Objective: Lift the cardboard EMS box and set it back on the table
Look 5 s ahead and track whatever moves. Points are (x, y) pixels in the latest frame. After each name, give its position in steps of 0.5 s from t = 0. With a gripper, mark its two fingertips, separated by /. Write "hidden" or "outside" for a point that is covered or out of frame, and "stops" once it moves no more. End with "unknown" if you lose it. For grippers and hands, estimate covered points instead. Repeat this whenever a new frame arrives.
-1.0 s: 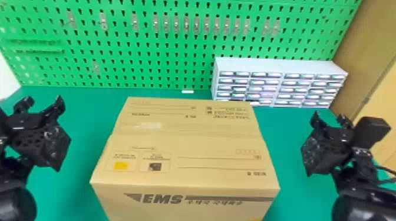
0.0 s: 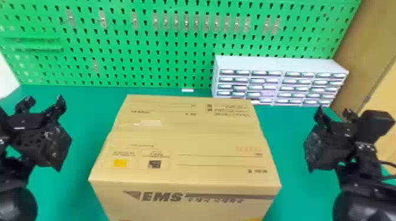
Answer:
cardboard EMS box: (186, 167) (187, 160) (186, 153) (186, 148) (186, 148) (186, 148) (186, 148) (181, 147) (174, 146) (174, 146) (172, 137)
left gripper: (30, 98)/(61, 96) (31, 98)/(61, 97) (32, 98)/(62, 97) (33, 99)/(64, 98) (34, 99)/(65, 98) (42, 100)/(71, 100) (55, 97)/(83, 97) (66, 94)/(93, 95) (74, 92)/(101, 94) (75, 92)/(101, 94) (70, 82)/(97, 85)
right gripper: (320, 107)/(347, 110) (320, 106)/(348, 108) (319, 105)/(346, 107) (315, 105)/(342, 107) (310, 107)/(337, 109) (301, 106)/(327, 108) (281, 101)/(305, 104) (268, 98)/(292, 100) (259, 95)/(282, 97) (259, 94)/(282, 95) (260, 83)/(285, 84)

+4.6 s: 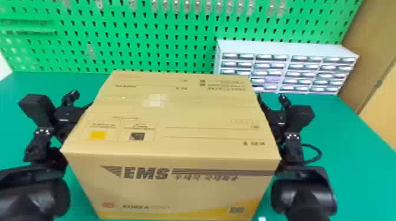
cardboard EMS box: (174, 146) (172, 134) (170, 123) (168, 114) (168, 114) (168, 114) (169, 115) (175, 135) (179, 147) (181, 149) (181, 149)
left gripper: (75, 92)/(101, 94) (68, 80)/(96, 82) (61, 67)/(90, 70) (55, 58)/(85, 60) (55, 58)/(85, 60) (55, 58)/(85, 61) (56, 59)/(86, 61) (68, 77)/(96, 80) (79, 94)/(105, 96) (80, 100)/(106, 102) (71, 101)/(98, 103)
right gripper: (259, 94)/(282, 95) (261, 80)/(286, 81) (263, 67)/(289, 68) (265, 56)/(292, 57) (265, 56)/(292, 57) (265, 56)/(292, 57) (265, 57)/(292, 57) (266, 77)/(291, 78) (263, 95)/(288, 96) (264, 102)/(288, 104) (273, 104)/(297, 106)

